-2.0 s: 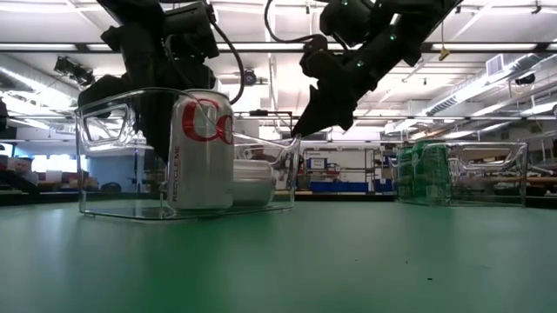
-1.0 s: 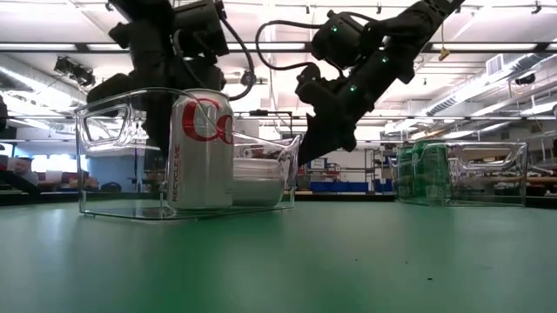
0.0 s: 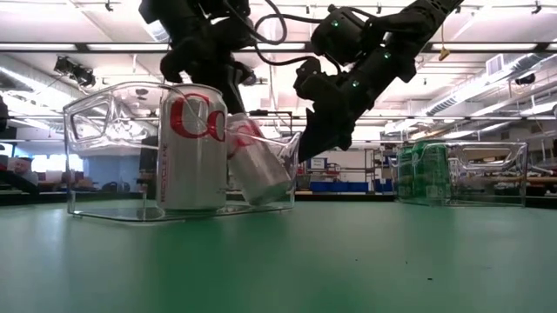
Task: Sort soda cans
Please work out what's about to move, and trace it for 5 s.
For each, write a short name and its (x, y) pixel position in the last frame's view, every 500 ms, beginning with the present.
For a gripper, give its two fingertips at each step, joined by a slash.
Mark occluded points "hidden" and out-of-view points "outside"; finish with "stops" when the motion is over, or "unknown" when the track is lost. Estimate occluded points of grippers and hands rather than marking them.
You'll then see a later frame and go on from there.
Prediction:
silver Diet Coke can: (193, 149) (191, 149) (191, 149) (191, 149) (191, 149) (191, 149) (192, 150) (192, 152) (191, 157) (194, 163) (195, 169)
silver Diet Coke can: (256, 160) (258, 159) (258, 158) (257, 159) (257, 159) (257, 159) (255, 160) (249, 161) (240, 164) (227, 169) (213, 172)
clear plastic bin: (181, 157) (180, 157) (180, 157) (180, 157) (180, 157) (180, 157) (180, 158) (179, 160) (179, 163) (177, 168) (173, 171)
robot's left gripper: (244, 118)/(244, 118) (257, 115)/(257, 115) (252, 102)/(252, 102) (241, 76)/(241, 76) (219, 110)/(220, 108) (212, 147)/(218, 142) (219, 156)/(222, 155) (217, 157)/(218, 157) (210, 159)/(210, 159) (192, 162)/(192, 162) (172, 162)/(172, 162)
robot's right gripper: (290, 156)/(290, 156) (290, 156)/(290, 156) (291, 157)/(291, 157) (297, 142)/(297, 142) (316, 107)/(316, 108) (322, 112)/(322, 113) (323, 113)/(323, 114) (323, 113)/(324, 114) (325, 115)/(325, 115) stops

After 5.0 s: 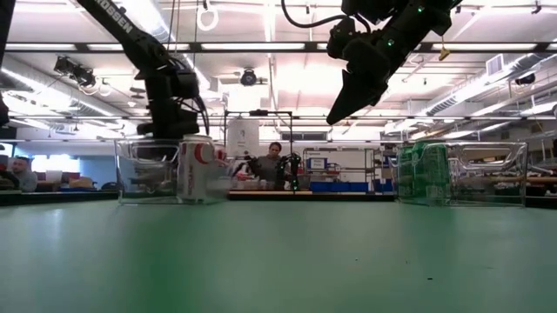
clear plastic bin: hidden hidden hidden hidden hidden hidden (543, 174) (509, 169) (488, 168) (483, 168) (483, 168)
red Coke can: hidden hidden hidden hidden hidden hidden hidden (476, 156) (462, 156) (453, 156) (453, 156)
robot's left gripper: (172, 162)/(172, 162) (166, 162)/(169, 163) (166, 148)/(173, 151) (187, 86)/(194, 86) (195, 68)/(201, 65) (197, 67)/(203, 64) (197, 67)/(203, 64) (197, 68)/(202, 65) (194, 70)/(200, 68) (197, 68)/(200, 67) (202, 64)/(202, 64)
robot's right gripper: (327, 117)/(328, 117) (327, 117)/(328, 117) (338, 84)/(339, 88) (456, 44)/(456, 58) (548, 55)/outside outside (518, 131)/(522, 133) (415, 133)/(419, 136) (344, 92)/(353, 107) (453, 8)/(452, 10) outside

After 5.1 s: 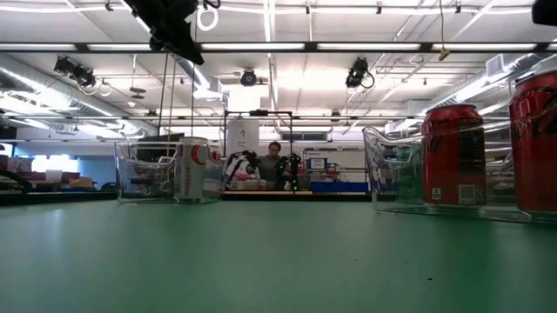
clear plastic bin: (483, 168) (470, 166) (421, 170) (391, 172) (373, 173) (358, 174) (357, 174) (355, 174) (336, 174) (332, 174) (322, 174)
red Coke can: (453, 156) (435, 159) (388, 165) (362, 169) (350, 171) (341, 172) (340, 172) (339, 172) (320, 172) (316, 172) (312, 173)
red Coke can: (546, 144) (525, 146) (438, 157) (388, 164) (364, 168) (344, 170) (343, 170) (341, 170) (322, 170) (318, 170) (309, 170)
robot's left gripper: (202, 64)/(202, 64) (203, 63)/(203, 63) (202, 63)/(202, 63) (202, 64)/(202, 64) (200, 65)/(200, 65) (202, 79)/(202, 79) (209, 79)/(209, 79) (200, 84)/(200, 84) stops
robot's right gripper: outside outside (500, 137)/(500, 137) (388, 145)/(388, 145) (345, 139)/(345, 139) (347, 116)/(347, 116) (381, 140)/(381, 140) (384, 168)/(384, 168) (360, 167)/(360, 167) (389, 157)/(389, 157) (365, 150)/(365, 150)

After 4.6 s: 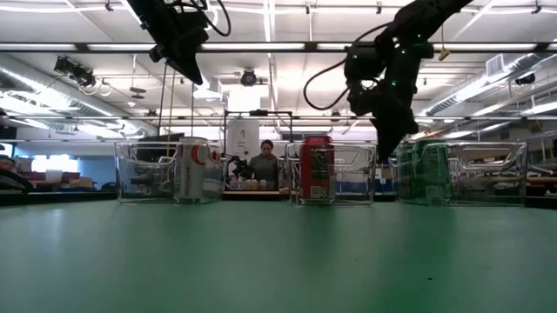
clear plastic bin: (332, 174) (319, 174) stops
red Coke can: (318, 170) (307, 170) stops
clear plastic bin: (460, 174) (460, 174) (460, 174) (460, 174) (451, 174) (433, 174) (427, 174) (421, 174) stops
green soda can: (432, 172) (432, 172) (432, 172) (432, 172) (421, 172) (401, 173) (398, 173) (394, 173) stops
green soda can: (412, 174) (412, 174) (412, 174) (412, 174) (407, 174) (399, 174) (395, 174) hidden hidden hidden hidden
robot's right gripper: (381, 158)/(381, 158) (373, 139)/(373, 139) (466, 120)/(466, 120) (508, 155)/(508, 155) (495, 172)/(495, 172) (480, 170)/(480, 170) (454, 166)/(454, 166) (452, 156)/(452, 156) (397, 116)/(399, 119) (399, 151)/(402, 152) (398, 126)/(400, 127)

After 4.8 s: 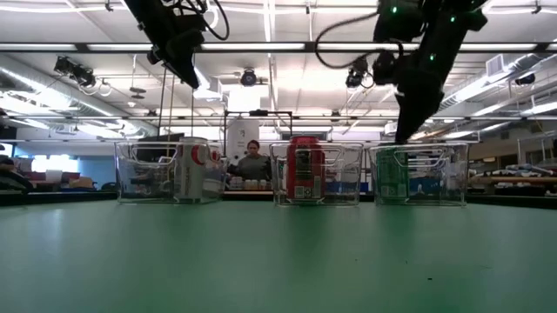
clear plastic bin: (317, 174) (317, 174) (317, 174) (313, 174) (308, 174) (296, 174) stops
red Coke can: (310, 173) (310, 173) (310, 173) (305, 173) (299, 173) stops
red Coke can: (305, 170) (305, 170) (305, 170) (301, 170) (297, 170) (286, 170) stops
clear plastic bin: (419, 174) (418, 174) (417, 174) (410, 174) (401, 173) (386, 174) stops
green soda can: (393, 173) (392, 173) (392, 173) (382, 173) (370, 172) (359, 172) stops
robot's left gripper: (196, 87)/(196, 87) (196, 87)/(196, 87) (197, 87)/(197, 87) (197, 87)/(197, 87) (197, 87)/(197, 87) (196, 88)/(196, 88) (193, 92)/(193, 92) (165, 107)/(165, 107) (134, 131)/(134, 131) (140, 156)/(140, 156) (146, 172)/(146, 172)
robot's right gripper: (397, 141)/(398, 141) (409, 140)/(411, 140) (400, 160)/(401, 159) (397, 157)/(397, 157) (404, 158)/(404, 158) (376, 160)/(376, 160) (377, 155)/(377, 155) (399, 121)/(399, 120) (413, 118)/(413, 118) (428, 156)/(429, 156) (415, 161)/(415, 161)

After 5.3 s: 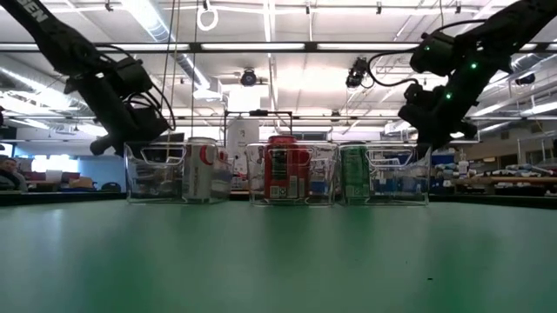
silver Diet Coke can: (200, 170) (215, 170) (222, 170) stops
silver Diet Coke can: (215, 172) (225, 172) stops
clear plastic bin: (178, 172) (191, 172) (198, 172) stops
robot's left gripper: (152, 169)/(152, 169) (163, 174)/(163, 174) (172, 166)/(172, 166) (175, 128)/(175, 128) (177, 83)/(177, 83) (183, 72)/(183, 72) (184, 68)/(184, 68) (185, 65)/(185, 65) (179, 38)/(179, 38) (159, 41)/(159, 41) (145, 65)/(145, 65)
robot's right gripper: (414, 157)/(414, 157) (414, 164)/(414, 164) (409, 158)/(409, 158) (403, 121)/(403, 121) (389, 95)/(389, 95) (402, 88)/(402, 88) (429, 81)/(429, 81) (441, 77)/(441, 77) (437, 80)/(437, 80) (437, 80)/(437, 80) (438, 90)/(438, 90)

